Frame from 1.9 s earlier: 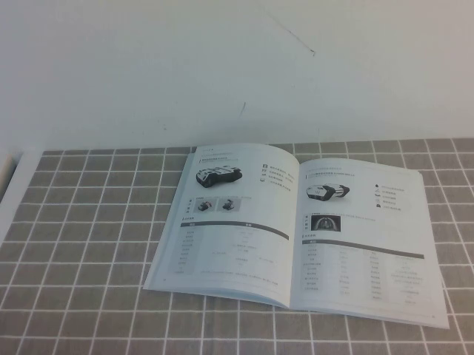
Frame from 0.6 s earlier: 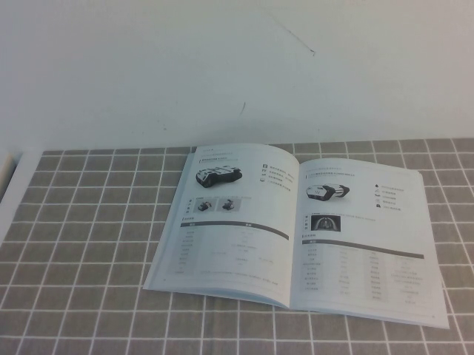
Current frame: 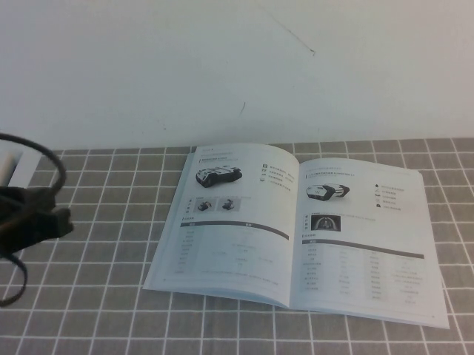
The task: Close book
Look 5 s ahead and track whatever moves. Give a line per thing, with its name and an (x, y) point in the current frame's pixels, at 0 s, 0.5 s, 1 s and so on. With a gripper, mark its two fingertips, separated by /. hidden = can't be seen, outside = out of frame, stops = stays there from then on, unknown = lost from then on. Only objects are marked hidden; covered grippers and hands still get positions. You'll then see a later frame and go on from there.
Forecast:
left gripper: (73, 228)/(70, 212) (130, 197)/(127, 185) (165, 204)/(158, 186) (214, 183)/(199, 194) (228, 274)/(206, 295) (218, 266)/(195, 284) (179, 205)/(167, 189) (149, 212)/(128, 207) (173, 231)/(142, 234) (197, 218)/(166, 225) (198, 212)/(168, 221)
right gripper: outside (378, 251)/(375, 240) (371, 257)/(367, 247) (370, 258)/(365, 247) (369, 256)/(365, 245) (369, 255)/(365, 244) (369, 254)/(365, 243) (369, 255)/(365, 244) stops

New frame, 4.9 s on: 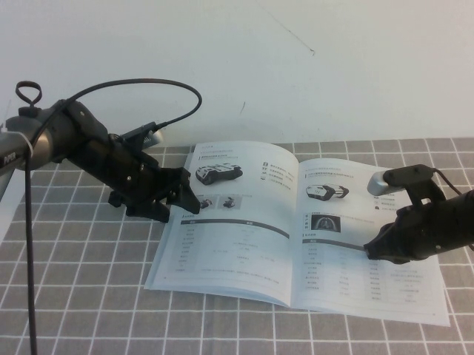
white paperback catalog: (298, 232) (297, 232) (292, 229) (295, 221) (293, 225) (291, 229) stops
left gripper: (199, 212)/(169, 220) (195, 213)/(165, 222) (196, 211)/(166, 221) (235, 177)/(207, 188) (213, 188)/(186, 200) (190, 199)/(164, 212) (185, 205)/(158, 215) (187, 207)/(159, 215) (193, 203)/(165, 214) (182, 203)/(152, 210) (183, 206)/(154, 212)

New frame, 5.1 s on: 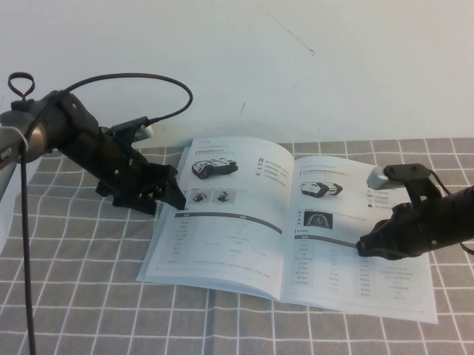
white paperback catalog: (290, 229) (293, 228) (299, 222) (305, 216) (319, 215) (344, 222) (358, 233) (361, 242) stops
left gripper: (184, 207)/(155, 212) (199, 207)/(170, 214) (225, 175)/(201, 188) (252, 143)/(231, 162) (287, 124)/(269, 148) (331, 130)/(313, 155) (360, 151)/(341, 168) (365, 172)/(346, 174) (356, 177)/(344, 168) (347, 183)/(343, 163) outside
right gripper: (360, 255)/(357, 245) (360, 255)/(357, 245) (360, 255)/(357, 245) (360, 255)/(357, 245) (375, 235)/(371, 224) (425, 176)/(422, 163) (459, 144)/(458, 129) (442, 168)/(439, 154) (428, 184)/(424, 171) (414, 200)/(410, 188) outside

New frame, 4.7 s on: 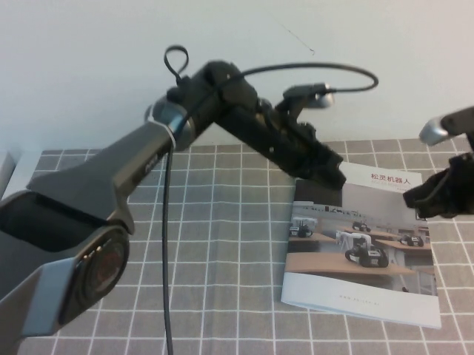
left gripper: (344, 185)/(342, 160) outside outside (86, 241)/(74, 338) (91, 276)/(82, 308) (73, 308)/(65, 297) outside outside outside outside outside

